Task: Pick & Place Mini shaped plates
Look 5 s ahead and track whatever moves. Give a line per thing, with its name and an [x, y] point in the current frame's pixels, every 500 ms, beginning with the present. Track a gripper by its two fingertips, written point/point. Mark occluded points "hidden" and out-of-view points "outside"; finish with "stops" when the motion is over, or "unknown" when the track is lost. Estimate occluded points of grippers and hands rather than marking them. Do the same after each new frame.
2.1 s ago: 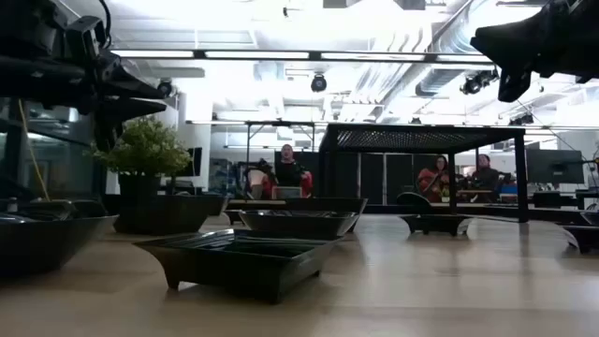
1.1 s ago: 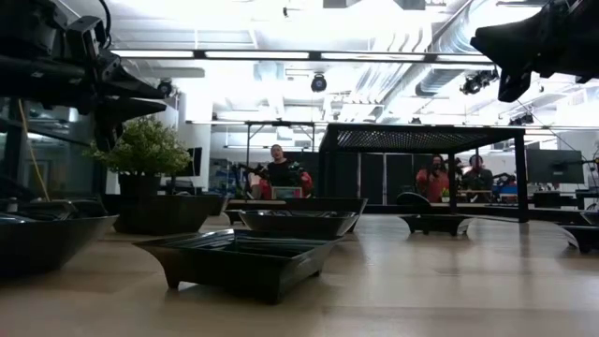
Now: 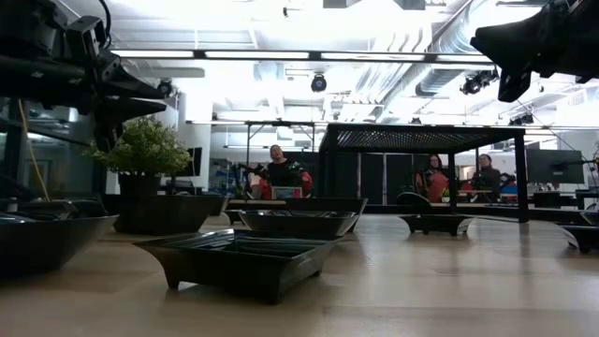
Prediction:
robot's right gripper: [475, 35]/[471, 42] [475, 35]/[471, 42] [475, 35]/[471, 42] [476, 34]/[472, 41] [473, 39]/[470, 48] [489, 36]/[486, 45] [549, 82]/[553, 91] outside outside [559, 208]/[597, 212] [576, 225]/outside

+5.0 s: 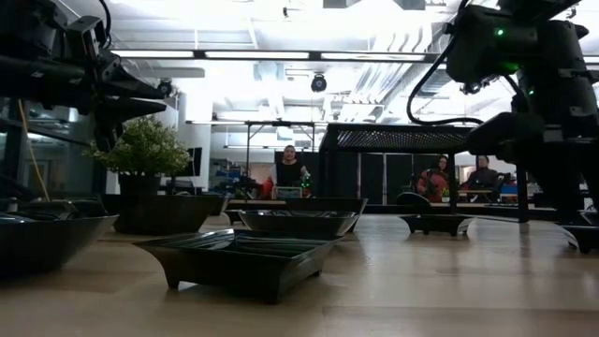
small black bowl: [594, 220] [594, 220] [594, 220] [594, 220] [594, 220] [594, 220] [595, 220] [596, 220] [597, 211] [586, 166] [538, 91]
robot's right gripper: [576, 225]/outside outside outside outside outside outside outside outside outside outside [554, 68]/[554, 68]

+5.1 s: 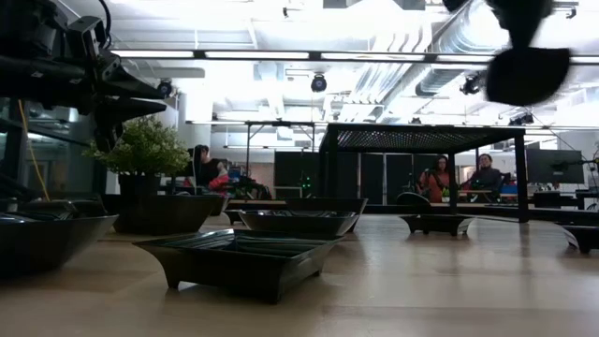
small black bowl: [528, 76] [456, 85] [442, 105] hidden hidden hidden hidden hidden hidden hidden hidden
robot's right gripper: [521, 63]/[521, 63] [456, 82]/[456, 82] [450, 102]/[450, 102] [448, 127]/[448, 127] [445, 134]/[445, 134] [445, 135]/[445, 135] [447, 135]/[447, 135] [450, 136]/[447, 135] [448, 120]/[446, 119] [435, 76]/[437, 83] [474, 22]/[478, 38]

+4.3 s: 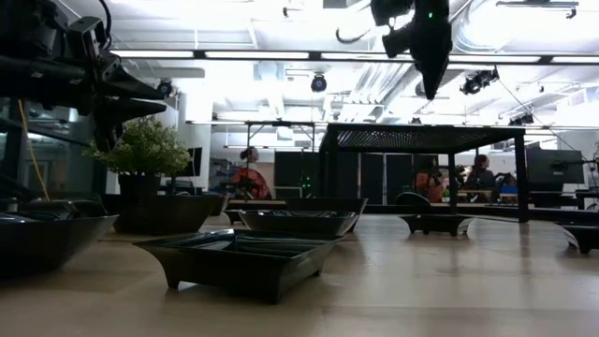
robot's right gripper: [435, 97]/[436, 100] [450, 36]/[452, 50] [535, 28]/[537, 45] outside outside outside outside outside outside outside outside

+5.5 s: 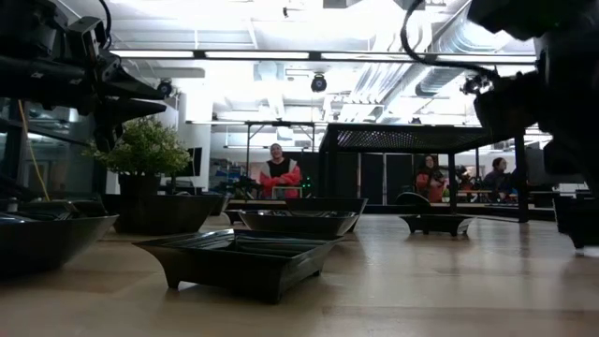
black square footed mini plate: [582, 221] [543, 131] [423, 69] [380, 97] [360, 119] hidden hidden hidden hidden hidden hidden
robot's right gripper: outside [550, 124]/[550, 124] [431, 64]/[431, 64] [389, 98]/[389, 98] [372, 123]/[372, 123] [371, 126]/[371, 126] [370, 126]/[373, 128] [367, 122]/[371, 125] [395, 100]/[400, 103] [477, 64]/[480, 68] [594, 41]/[596, 51]

